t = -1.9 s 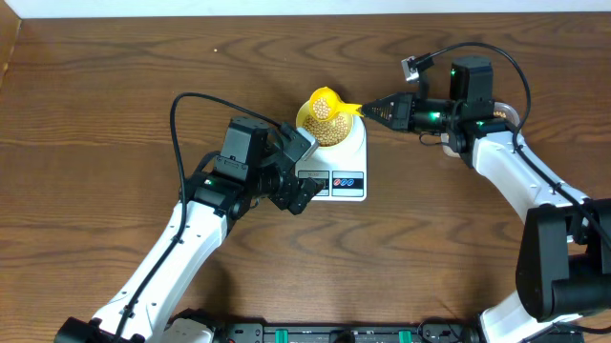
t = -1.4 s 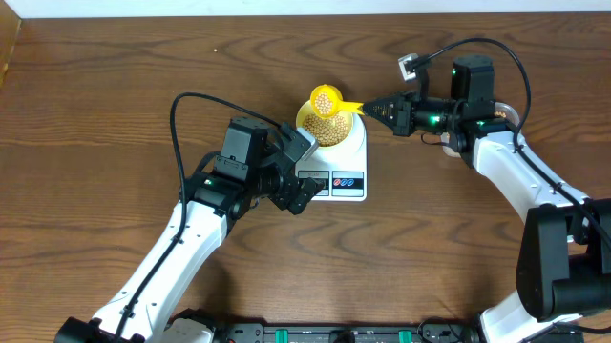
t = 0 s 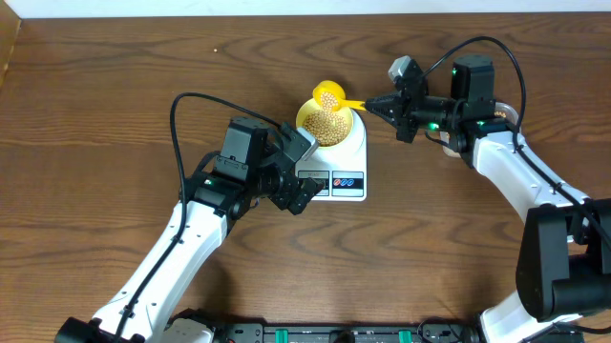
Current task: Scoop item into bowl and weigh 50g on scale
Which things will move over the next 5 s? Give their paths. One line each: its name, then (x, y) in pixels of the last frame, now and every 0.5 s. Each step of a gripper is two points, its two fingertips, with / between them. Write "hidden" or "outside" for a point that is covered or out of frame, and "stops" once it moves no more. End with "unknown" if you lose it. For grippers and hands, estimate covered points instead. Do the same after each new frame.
yellow measuring scoop: (342, 99) (341, 103) (340, 106) (346, 103) (354, 101) (361, 99) (390, 87) (425, 95) (461, 108) (492, 119) (504, 132)
robot's right gripper: (367, 104)/(367, 104) (366, 109)/(366, 109) (366, 109)/(366, 109) (371, 107)/(371, 107) (383, 106)/(383, 106) (392, 103)/(392, 103) (415, 93)/(415, 93) (457, 104)/(457, 104) (490, 122)/(490, 122) (519, 130)/(519, 130) (527, 142)/(527, 142)

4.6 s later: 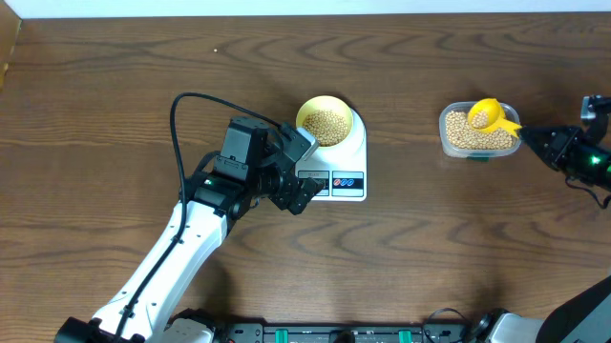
yellow measuring scoop: (497, 121) (505, 134) (514, 127) (510, 128) (508, 126) (506, 124) (503, 127) (503, 135) (504, 144) (503, 145) (498, 144)
robot's right gripper: (523, 131)/(523, 131) (530, 144)/(530, 144) (533, 135)/(533, 135) (524, 139)/(524, 139) (523, 130)/(523, 130) (518, 129)/(518, 129) (516, 132)/(516, 132) (509, 130)/(523, 143) (505, 129)/(539, 158) (512, 141)/(552, 166) (510, 138)/(555, 158)

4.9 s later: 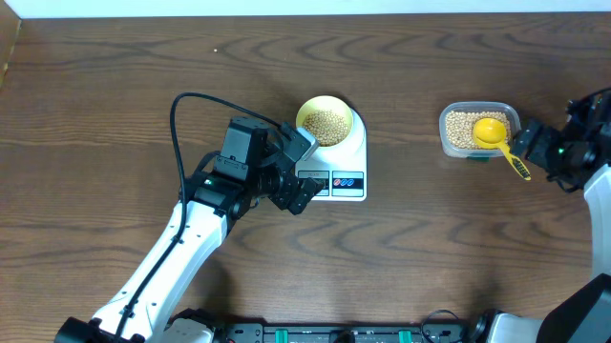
robot's right gripper: (513, 138)/(557, 161) (482, 142)/(530, 143) (477, 138)/(526, 133) stops

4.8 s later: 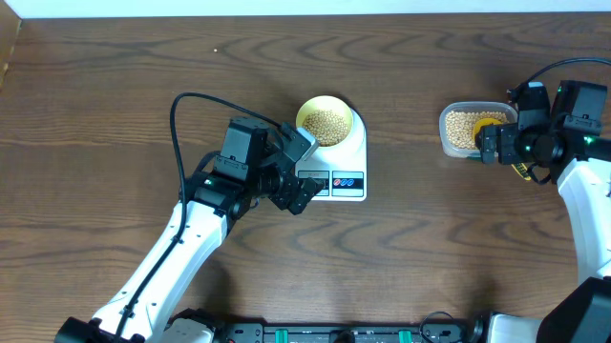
robot's left gripper: (291, 158)/(321, 186) (291, 158)/(321, 186) (291, 158)/(321, 186) (291, 160)/(321, 188) (290, 161)/(320, 188) (265, 179)/(301, 201) (242, 179)/(283, 195) (204, 172)/(249, 179) (190, 188)/(235, 190) (179, 193)/(225, 193) (176, 194)/(223, 193)

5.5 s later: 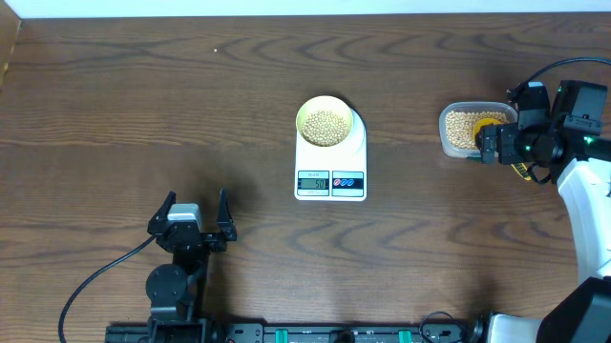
robot's right gripper: (478, 138)/(526, 132) (478, 138)/(526, 132) (480, 139)/(529, 133) (486, 128)/(537, 121) (454, 125)/(504, 122) (453, 168)/(502, 169) (456, 179)/(507, 179) (458, 188)/(509, 189) (458, 190)/(510, 190) (448, 193)/(501, 188) (448, 193)/(501, 188)

